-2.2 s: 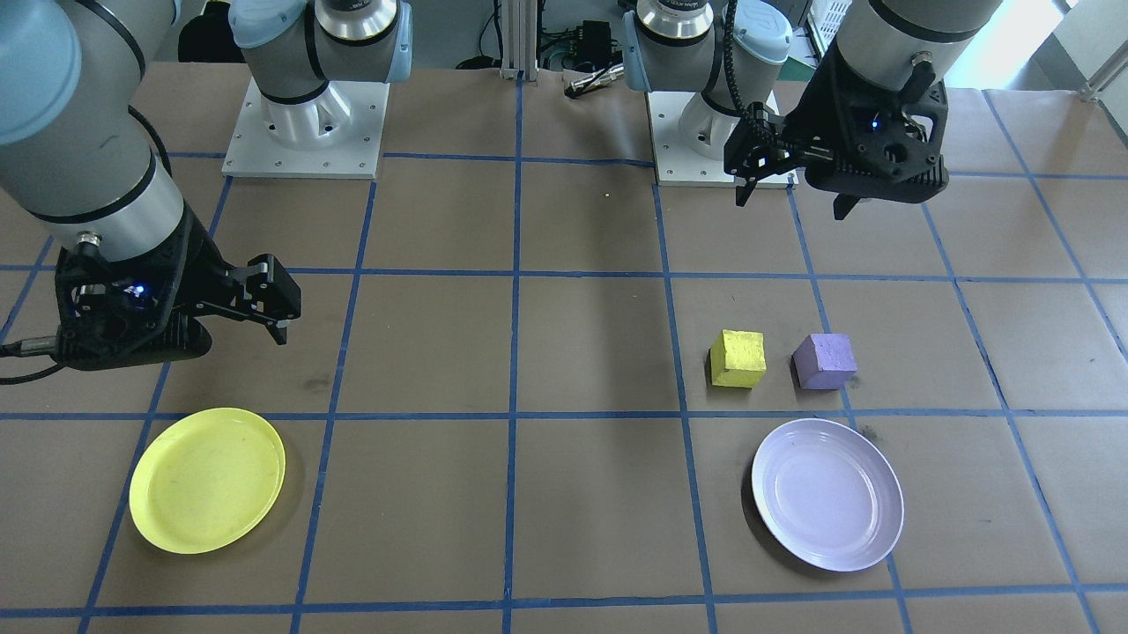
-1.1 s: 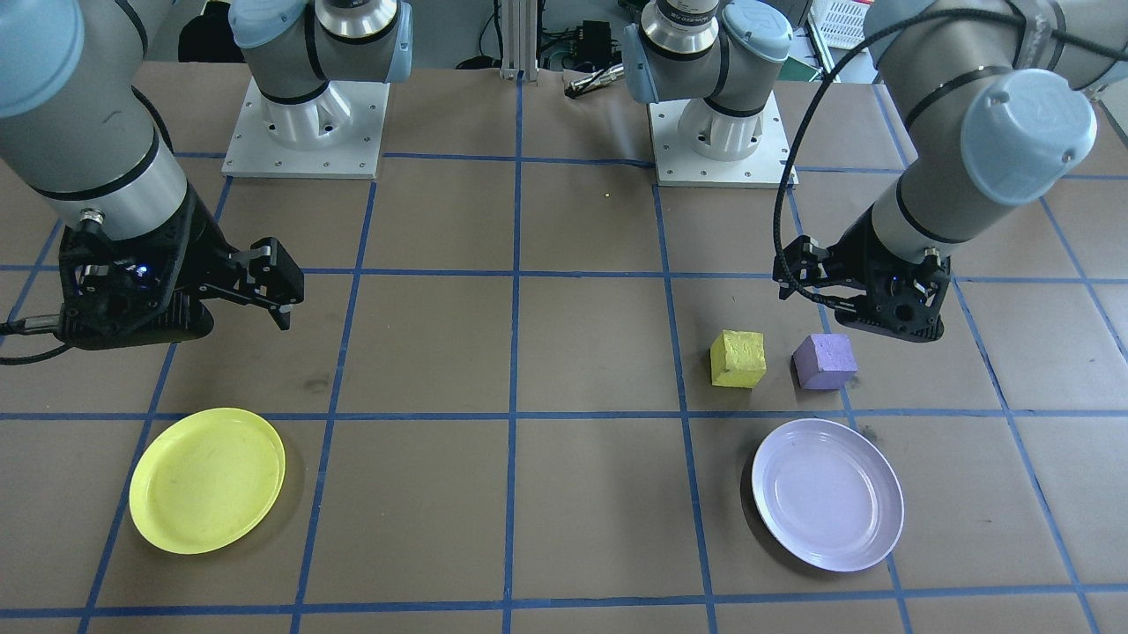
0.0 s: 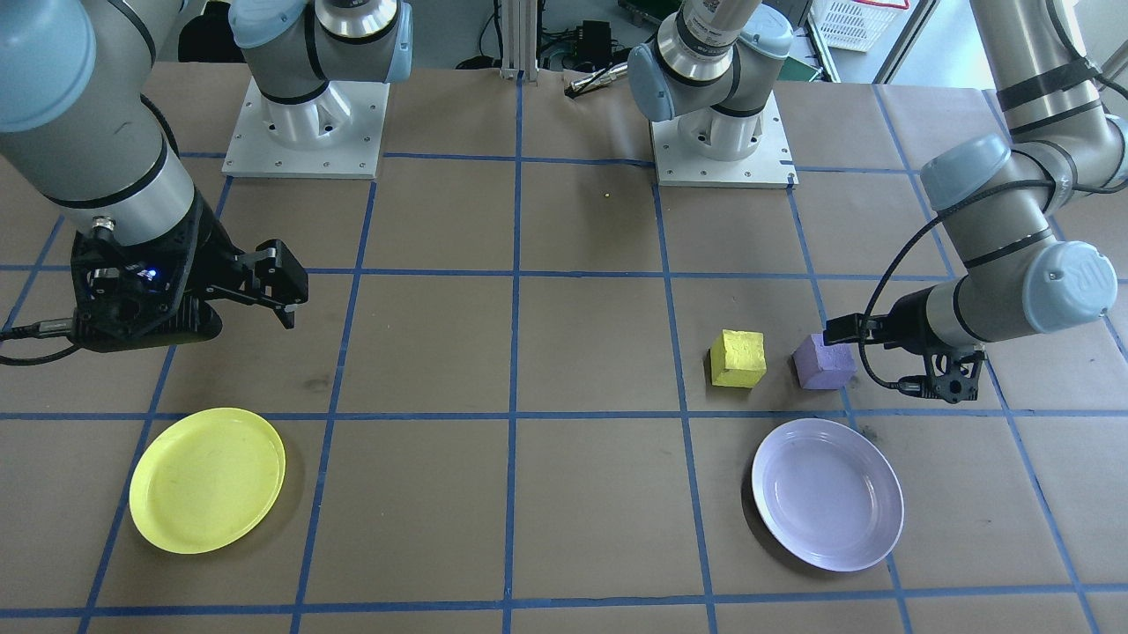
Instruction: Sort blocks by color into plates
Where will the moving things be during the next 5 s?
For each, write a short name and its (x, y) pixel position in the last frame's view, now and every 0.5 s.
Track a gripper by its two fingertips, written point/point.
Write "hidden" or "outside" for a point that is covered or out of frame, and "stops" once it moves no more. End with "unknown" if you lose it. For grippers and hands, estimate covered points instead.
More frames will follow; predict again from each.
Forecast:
purple block: (825, 361) (822, 361) (821, 362) (822, 365) (841, 416) (860, 466) (858, 502) (851, 532) stops
robot's left gripper: (880, 342)/(829, 339) (856, 352)/(810, 351) (833, 361)/(822, 360) (831, 365)/(819, 364) (864, 411)/(850, 409) (885, 468)/(845, 460) (904, 488)/(837, 477) (901, 452)/(832, 441) (841, 371)/(778, 360) (785, 357)/(730, 345) (768, 366)/(710, 349)

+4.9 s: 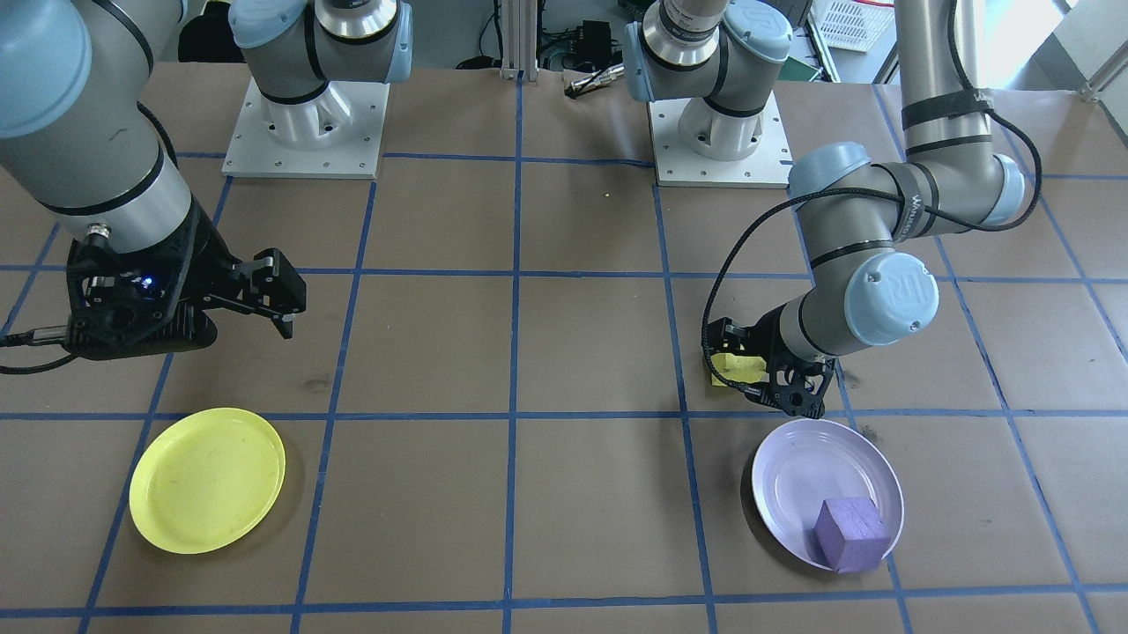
yellow block: (737, 358) (737, 358) (737, 358) (704, 346) (663, 332) (620, 319) (567, 324) (513, 329) (465, 333) stops
robot's left gripper: (769, 364)/(711, 348) (773, 367)/(715, 349) (770, 363)/(713, 346) (736, 363)/(732, 362) (721, 356)/(721, 356) (612, 322)/(612, 322) (518, 316)/(517, 316) (517, 319)/(456, 318) (515, 316)/(452, 315) (570, 329)/(504, 325) (743, 335)/(672, 331)

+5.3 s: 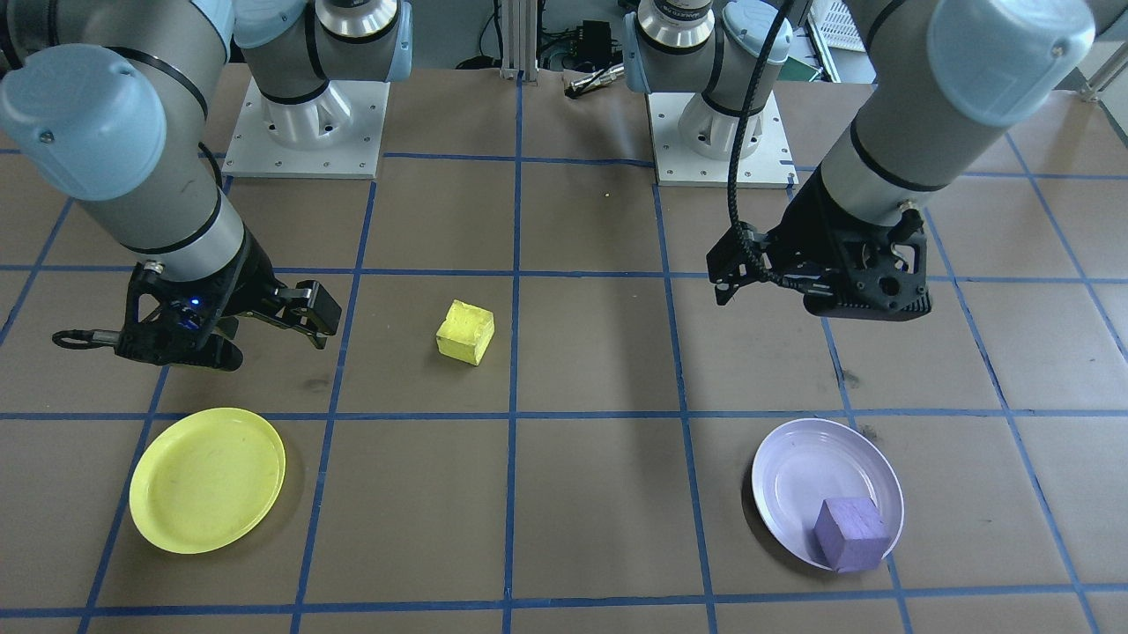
yellow block: (465, 333) (465, 333) (465, 333) (465, 333) (465, 333) (468, 336) (470, 339) (397, 371) (309, 408) (230, 443) (220, 468)
robot's left gripper: (805, 300)/(723, 296) (807, 258)/(713, 252) (801, 255)/(707, 248) (805, 250)/(710, 243) (792, 260)/(697, 245) (801, 264)/(705, 248) (808, 266)/(713, 253) stops
robot's right gripper: (322, 341)/(238, 331) (402, 339)/(328, 323) (473, 371)/(407, 349) (483, 373)/(422, 352) (482, 360)/(422, 339) (466, 342)/(463, 341) (473, 339)/(473, 339) (464, 355)/(464, 355) (368, 411)/(368, 411) (225, 445)/(225, 445) (237, 472)/(161, 466)

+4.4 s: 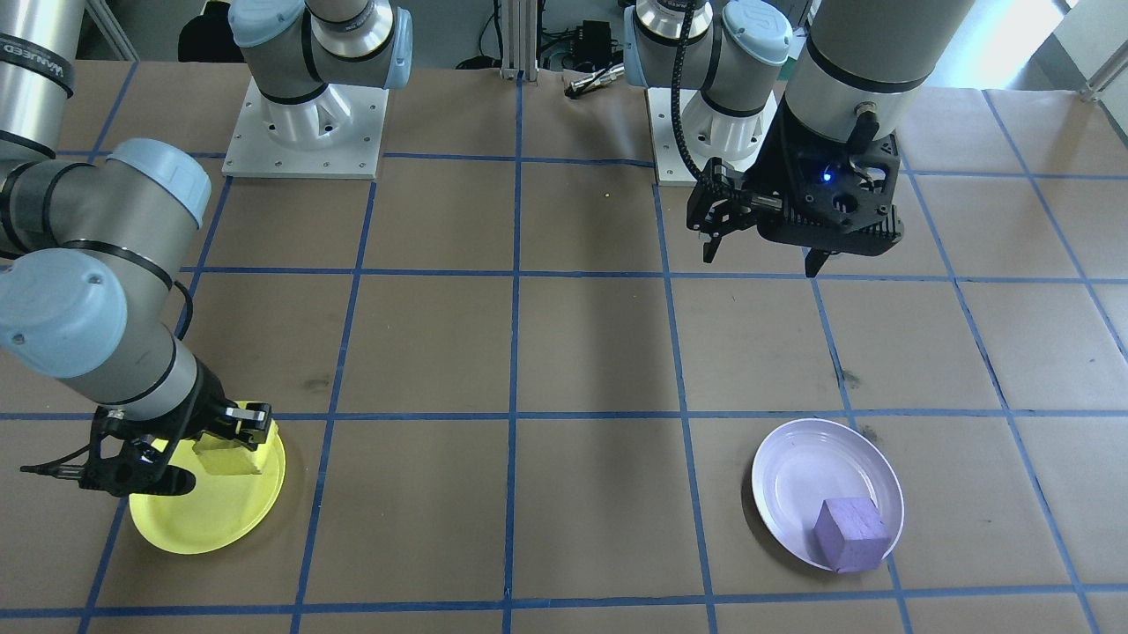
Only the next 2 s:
yellow block: (231, 440) (221, 465) (211, 490) stops
robot's right gripper: (235, 442)/(235, 442) (237, 469)/(160, 463) (232, 475)/(155, 470) (213, 393)/(125, 386) (290, 280)/(197, 267)

